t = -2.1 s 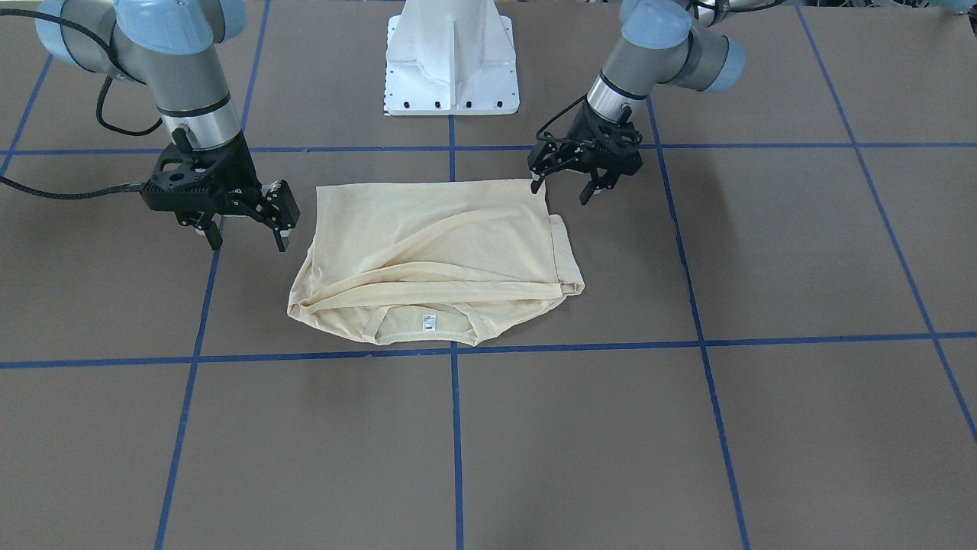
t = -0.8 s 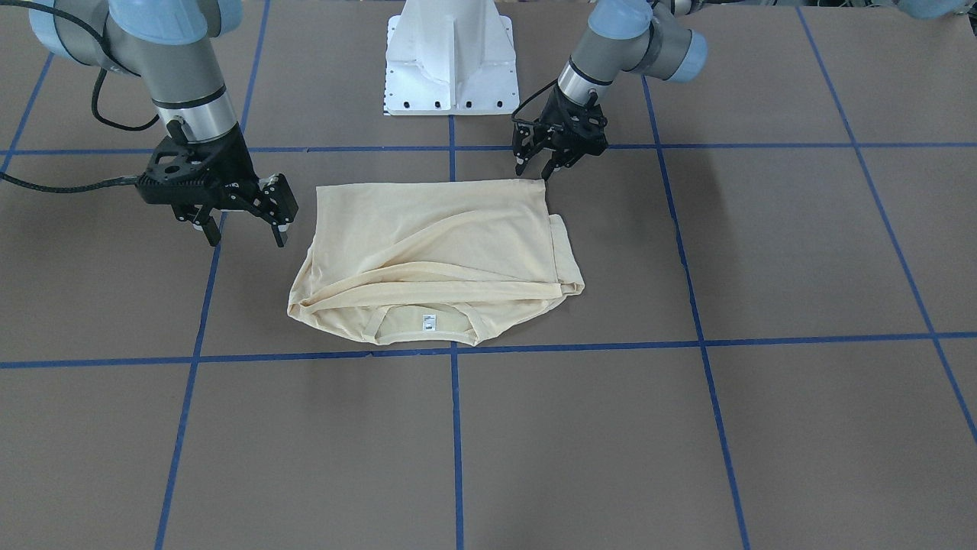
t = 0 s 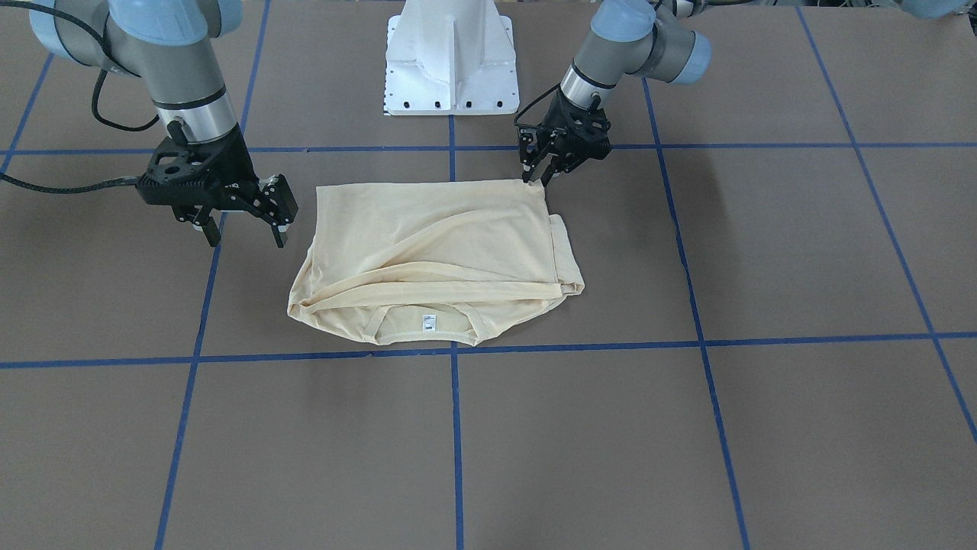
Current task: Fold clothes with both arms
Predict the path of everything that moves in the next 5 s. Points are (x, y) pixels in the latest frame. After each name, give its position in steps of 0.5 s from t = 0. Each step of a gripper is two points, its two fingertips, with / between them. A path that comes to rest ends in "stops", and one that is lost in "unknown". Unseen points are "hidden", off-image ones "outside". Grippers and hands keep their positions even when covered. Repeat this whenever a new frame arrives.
cream T-shirt: (435, 260) (444, 265) (453, 271) (469, 286) (491, 314) (514, 342) (516, 344) (516, 344) (508, 339) (496, 331) (485, 324)
robot's left gripper: (542, 185)/(524, 181) (534, 189)/(533, 189) (587, 256)/(587, 256) (636, 365)/(635, 365) (609, 437)/(608, 437) (645, 438)/(609, 431) (674, 423)/(616, 408) stops
robot's right gripper: (282, 245)/(221, 244) (283, 245)/(222, 245) (286, 245)/(225, 245) (288, 245)/(227, 245) (307, 249)/(247, 248) (368, 266)/(311, 262) (435, 297)/(385, 288) (440, 289)/(411, 284) (432, 286)/(412, 283) (408, 277)/(408, 277) (380, 240)/(379, 240)

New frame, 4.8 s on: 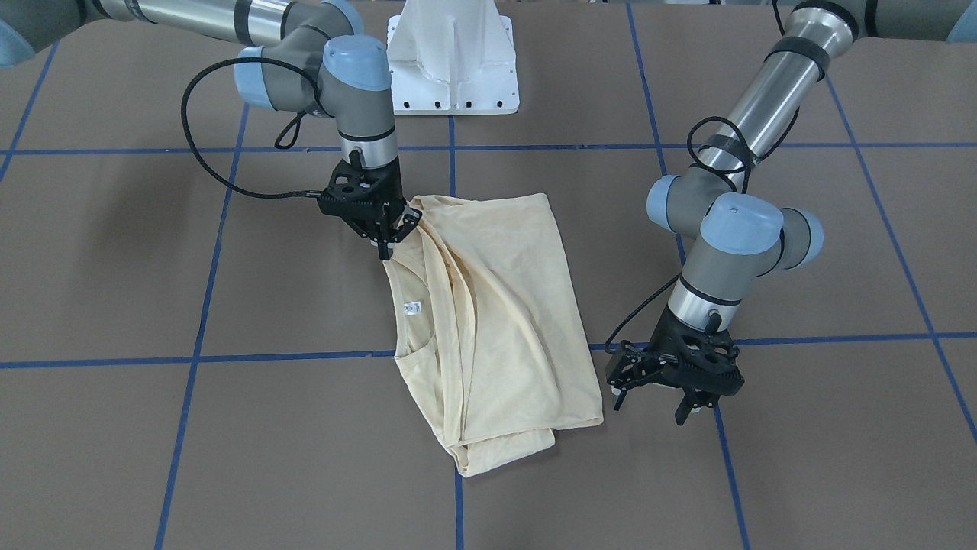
cream T-shirt: (488, 327) (480, 321) (471, 315) stops
robot's left gripper: (675, 421)/(617, 406) (675, 421)/(616, 406) (675, 420)/(617, 406) (675, 420)/(617, 406) (679, 415)/(621, 401) (680, 413)/(623, 399) (680, 413)/(622, 398) (680, 413)/(622, 398) (679, 413)/(621, 398) (678, 412)/(620, 398) (661, 392)/(605, 374)
robot's right gripper: (387, 256)/(386, 256) (384, 229)/(377, 229) (430, 229)/(385, 229) (458, 246)/(417, 247) (462, 272)/(435, 275) (462, 280)/(441, 284) (455, 280)/(445, 281) (441, 277)/(441, 277) (400, 274)/(400, 274) (374, 279)/(373, 279) (383, 278)/(352, 282)

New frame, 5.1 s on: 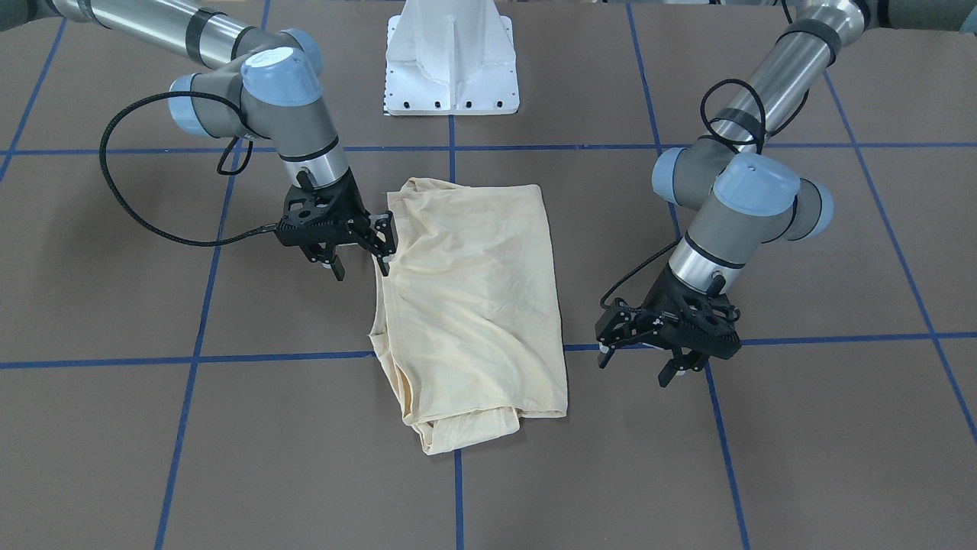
robot's left gripper: (658, 382)/(602, 365) (620, 265)/(570, 250) (570, 203)/(527, 194) (550, 188)/(513, 182) (539, 188)/(514, 184) (540, 191)/(516, 186) (542, 194)/(517, 190) (537, 199)/(512, 196) (525, 200)/(519, 199) stops
robot's right gripper: (384, 274)/(346, 278) (353, 227)/(298, 230) (348, 219)/(294, 220) (348, 219)/(294, 220) (349, 219)/(295, 220) (349, 218)/(296, 220) (350, 218)/(296, 219) (350, 218)/(296, 219) (353, 217)/(299, 218) (374, 208)/(323, 208) (397, 219)/(356, 215)

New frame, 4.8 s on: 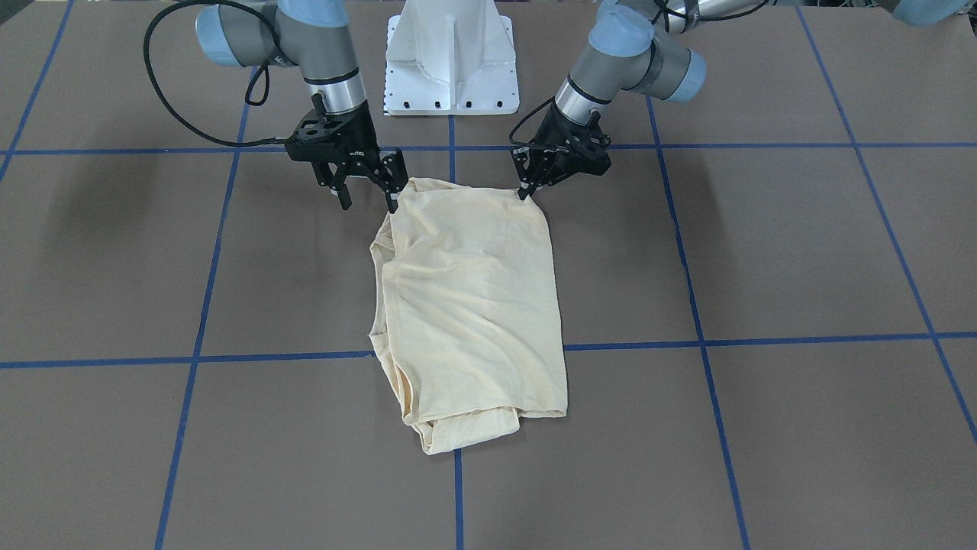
cream T-shirt: (469, 310) (469, 310) (469, 310) (469, 310) (469, 310) (469, 310) (468, 307) (464, 266) (460, 225) (458, 219) (458, 243)
robot's left gripper: (523, 199)/(522, 199) (522, 198)/(521, 198) (522, 198)/(521, 198) (522, 198)/(521, 198) (522, 198)/(521, 198) (522, 198)/(521, 198) (520, 192)/(519, 192) (525, 146)/(525, 145) (530, 92)/(529, 92) (520, 147)/(519, 147) (531, 202)/(530, 202)
robot's right gripper: (393, 211)/(348, 208) (399, 224)/(362, 220) (408, 234)/(375, 229) (401, 235)/(382, 232) (397, 235)/(380, 233) (393, 235)/(384, 234) (391, 230)/(390, 230) (392, 168)/(392, 168) (390, 121)/(390, 121) (377, 165)/(377, 165) (374, 211)/(374, 211)

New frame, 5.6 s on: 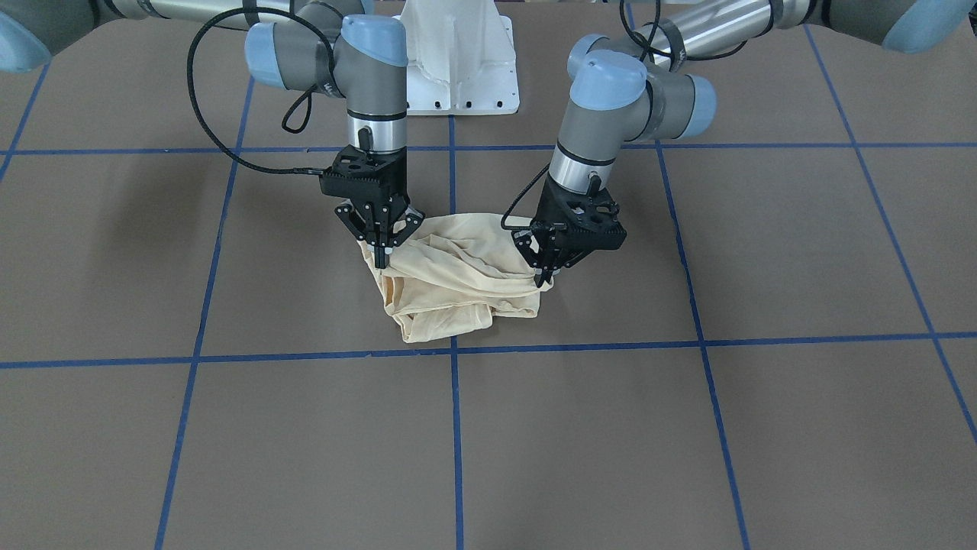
cream T-shirt: (458, 273) (459, 274) (459, 275) (459, 277) (457, 281) (455, 285) (452, 289) (451, 292) (450, 293) (448, 293) (437, 310)
robot's left gripper: (541, 285)/(540, 285) (573, 304)/(541, 300) (618, 307)/(561, 295) stops
robot's right gripper: (383, 267)/(382, 267) (425, 275)/(383, 270) (452, 250)/(400, 248) (452, 259)/(413, 260) (423, 285)/(415, 285) (396, 340)/(395, 340) (439, 352)/(402, 357) (471, 310)/(414, 313) (475, 285)/(430, 286) (454, 290)/(452, 290) (431, 328)/(429, 328)

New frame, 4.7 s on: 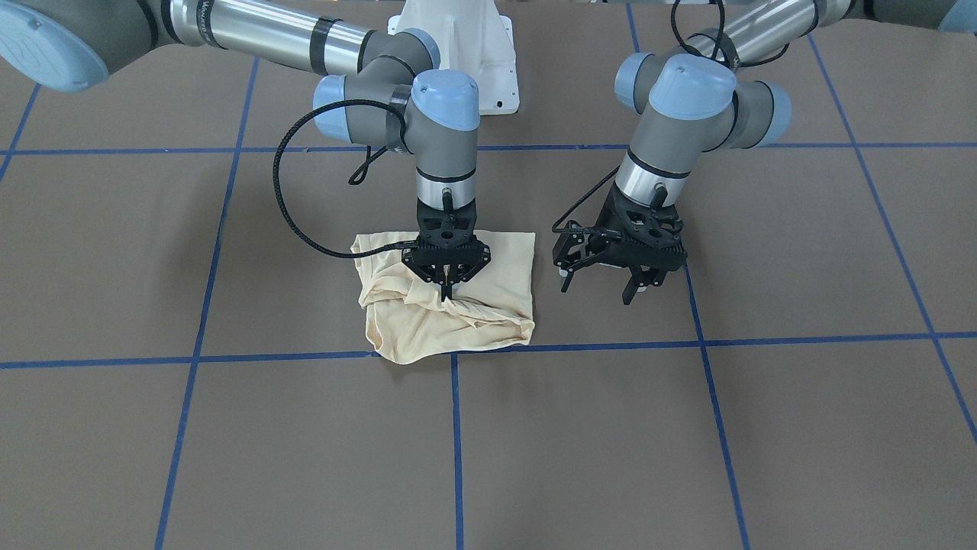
cream T-shirt: (447, 293) (432, 318) stops
robot's left gripper: (622, 301)/(565, 289) (622, 301)/(565, 289) (623, 295)/(566, 282) (700, 277)/(639, 258) (886, 273)/(813, 249) outside/(956, 221) outside outside outside outside outside
robot's right gripper: (448, 298)/(447, 298) (434, 342)/(421, 344) (442, 351)/(389, 358) (337, 342)/(271, 352) (128, 324)/(54, 340) outside outside outside outside stops

